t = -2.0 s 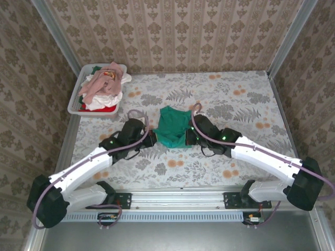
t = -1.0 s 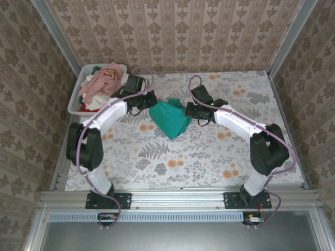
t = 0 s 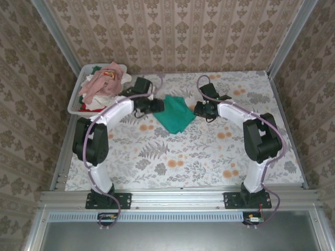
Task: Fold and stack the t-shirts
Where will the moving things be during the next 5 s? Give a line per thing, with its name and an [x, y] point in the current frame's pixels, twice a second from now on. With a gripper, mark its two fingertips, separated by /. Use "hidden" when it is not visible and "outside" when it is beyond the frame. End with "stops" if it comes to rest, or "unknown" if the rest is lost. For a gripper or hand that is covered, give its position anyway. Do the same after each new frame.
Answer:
green t-shirt: [173, 114] [174, 115] [174, 121] [173, 127] [173, 129] [173, 129] [176, 131] [180, 134] [183, 138] [185, 142] [187, 145]
robot's left gripper: [156, 110]/[162, 109] [165, 100]/[170, 99] [163, 101]/[170, 100] [146, 113]/[154, 112] [148, 117]/[155, 116] [148, 118]/[155, 117] [147, 118]/[155, 117] [154, 120]/[161, 120] [162, 128]/[168, 128] [159, 128]/[166, 128] [163, 129]/[170, 130]
robot's right gripper: [197, 113]/[203, 115] [188, 110]/[193, 111] [183, 137]/[187, 137] [180, 115]/[186, 115] [181, 114]/[183, 114] [180, 112]/[184, 112] [184, 111]/[185, 111] [193, 121]/[194, 121] [197, 125]/[197, 125] [203, 151]/[204, 151] [204, 155]/[207, 156]

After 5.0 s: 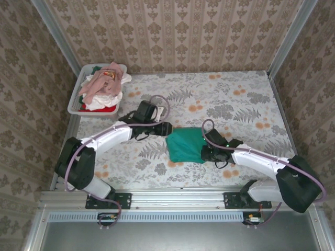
green t-shirt: [187, 145] [187, 145] [187, 146] [187, 148] [190, 149] [196, 146] [218, 123] [234, 103] [240, 96] [242, 96] [249, 94]
robot's left gripper: [163, 129]/[171, 130] [174, 158]/[179, 159] [169, 157]/[173, 157] [159, 152]/[166, 152] [145, 146]/[153, 145] [140, 145]/[148, 144] [136, 145]/[144, 143] [133, 143]/[142, 142] [132, 141]/[142, 140] stops
robot's right gripper: [204, 155]/[208, 156] [202, 148]/[206, 148] [202, 156]/[209, 157] [187, 152]/[194, 151] [193, 157]/[205, 156] [185, 146]/[198, 145] [213, 116]/[225, 119] [231, 95]/[242, 101] [242, 91]/[253, 98] [225, 95]/[235, 97] [240, 91]/[250, 94]

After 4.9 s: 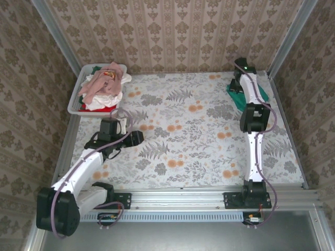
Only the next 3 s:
green t-shirt: [248, 94] [255, 93] [256, 94] [258, 92] [258, 88] stops
robot's left gripper: [132, 138]/[142, 137] [133, 137]/[143, 135] [130, 134]/[143, 132] [122, 133]/[137, 129] [110, 129]/[126, 124] [90, 131]/[109, 127] [91, 121]/[108, 118]
robot's right gripper: [235, 91]/[246, 93] [245, 86]/[255, 92] [244, 102]/[255, 109] [242, 96]/[251, 104] [229, 98]/[243, 107] [237, 119]/[254, 126] [224, 118]/[242, 119]

